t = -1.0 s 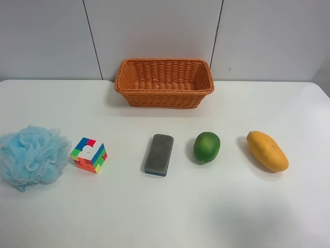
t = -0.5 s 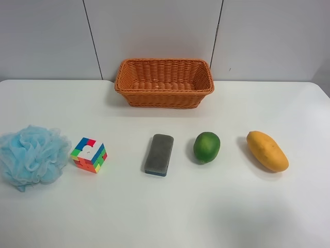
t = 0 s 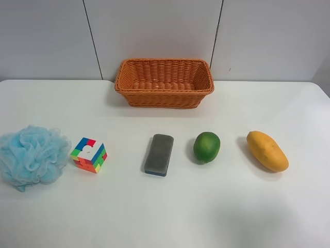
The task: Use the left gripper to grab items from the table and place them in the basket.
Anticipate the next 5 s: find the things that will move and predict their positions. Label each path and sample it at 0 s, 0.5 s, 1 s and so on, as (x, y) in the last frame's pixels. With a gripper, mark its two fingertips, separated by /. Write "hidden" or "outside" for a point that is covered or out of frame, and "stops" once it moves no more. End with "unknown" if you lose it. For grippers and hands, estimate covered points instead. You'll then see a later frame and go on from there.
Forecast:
multicolored puzzle cube: (89, 155) (89, 155) (89, 155) (89, 155) (89, 155) (89, 155) (89, 155) (92, 157) (95, 122) (113, 70) (140, 60)
black left gripper: outside outside outside (19, 128)/(69, 137) (66, 142)/(110, 148) (70, 144)/(110, 154) (73, 153)/(113, 165) (80, 155)/(106, 163) (83, 121)/(109, 128) (101, 68)/(128, 75) (128, 58)/(153, 63)

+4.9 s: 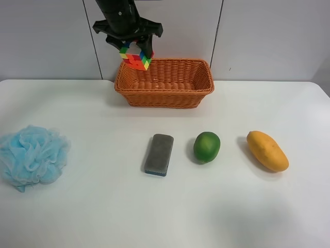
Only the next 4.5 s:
multicolored puzzle cube: (137, 54) (153, 76) (157, 81) (160, 82) stops
black left gripper: (124, 53)/(150, 58) (141, 76)/(162, 79) (142, 79)/(168, 84) (137, 74)/(168, 78) (108, 50)/(145, 52) (45, 69)/(86, 72) (0, 101)/(42, 106) outside outside outside

